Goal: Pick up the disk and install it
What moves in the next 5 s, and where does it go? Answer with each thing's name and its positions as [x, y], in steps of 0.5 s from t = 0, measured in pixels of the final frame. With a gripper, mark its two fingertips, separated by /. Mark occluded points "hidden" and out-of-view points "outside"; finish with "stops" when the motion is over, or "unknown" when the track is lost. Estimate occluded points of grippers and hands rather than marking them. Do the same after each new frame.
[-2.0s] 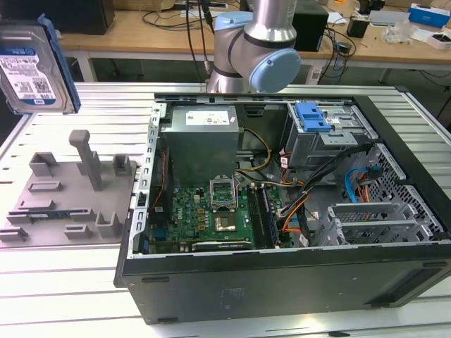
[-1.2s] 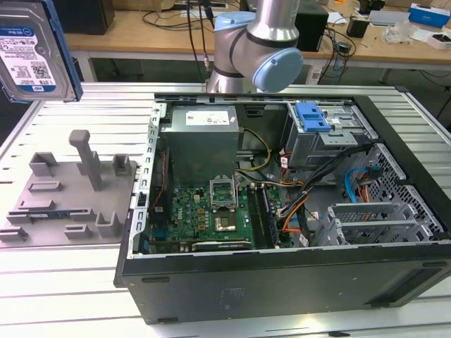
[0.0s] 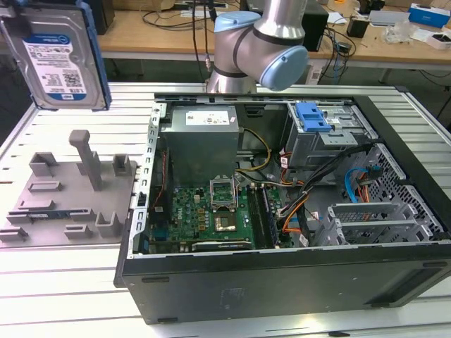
hard disk in blue caddy: [59, 58] [73, 61] [91, 62] [104, 63] [114, 67] [124, 71] [134, 75] [148, 80] [165, 86] [182, 93] [196, 98]
gripper: [31, 26]/[23, 35] [49, 28]/[41, 37] [65, 29]/[58, 38] [79, 30]/[74, 39] [89, 31]/[84, 40] [95, 35]/[91, 44] [105, 40]/[101, 50] [122, 47]/[119, 58] [138, 52]/[135, 63] [158, 59]/[156, 70] [172, 64]/[171, 76]

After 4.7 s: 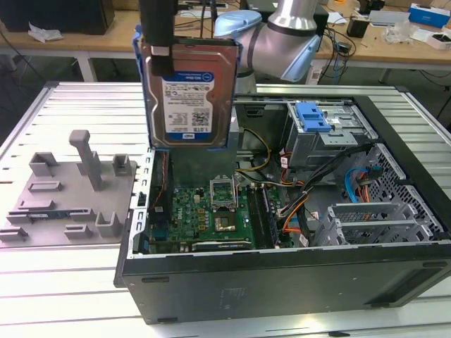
hard disk in blue caddy: [189, 95] [201, 100] [217, 105] [233, 111] [254, 117] [275, 124] [291, 128] [298, 130] [306, 132] [309, 133] [311, 133]
gripper: [163, 61]/[162, 72] [177, 65]/[177, 78] [191, 70]/[192, 83] [207, 76]/[208, 89] [225, 82]/[229, 96] [251, 89]/[256, 104] [280, 96]/[287, 111] [282, 96]/[290, 111] stops

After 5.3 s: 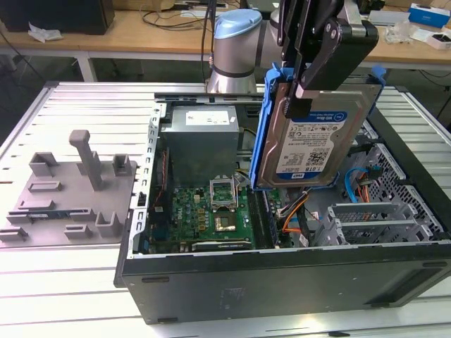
hard disk in blue caddy: [313, 133] [313, 134] [312, 135] [315, 136] [322, 138] [337, 142] [351, 144] [366, 146] [383, 147] [399, 149] [411, 149]
gripper: [285, 97]/[293, 112] [286, 98]/[293, 113] [285, 100]/[292, 116] [285, 100]/[292, 116] [294, 103]/[302, 119] [311, 106]/[320, 123] [328, 109]/[337, 126] [346, 111]/[357, 128] [363, 113]/[376, 130] [379, 114]/[392, 131] [392, 114]/[406, 131]

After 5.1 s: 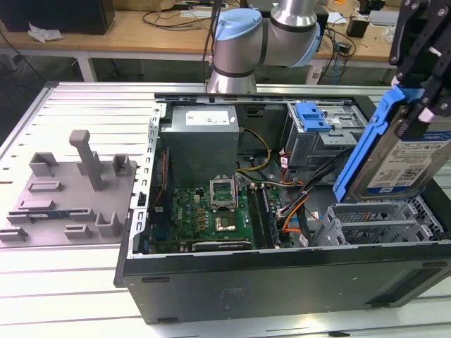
hard disk in blue caddy: [414, 149] [420, 150] [423, 151] [421, 152] [420, 153] [419, 155] [418, 157] [418, 160] [417, 162] stops
gripper: [395, 114]/[410, 131] [402, 116]/[417, 133] [402, 116]/[416, 133] [399, 118]/[413, 135] [397, 120]/[411, 137] [396, 122]/[410, 140] [395, 125]/[409, 142] [396, 127]/[409, 144] [395, 129]/[408, 146] [394, 130]/[408, 148] [394, 132]/[407, 150]

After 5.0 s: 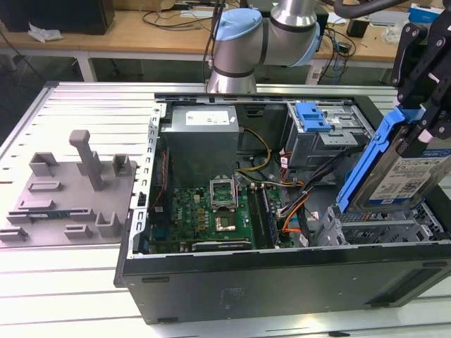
hard disk in blue caddy: [416, 165] [414, 167] [412, 169] [411, 171] [409, 174] [406, 178] [403, 181] [401, 185] [393, 195] [382, 209] [371, 223]
gripper: [394, 132]/[407, 150] [393, 135]/[406, 152] [392, 137]/[405, 154] [390, 139]/[403, 157] [389, 142]/[401, 160] [386, 146]/[398, 164] [384, 150]/[396, 168] [382, 155]/[393, 172] [380, 162]/[391, 179] [378, 168]/[389, 186] [376, 169]/[389, 192]

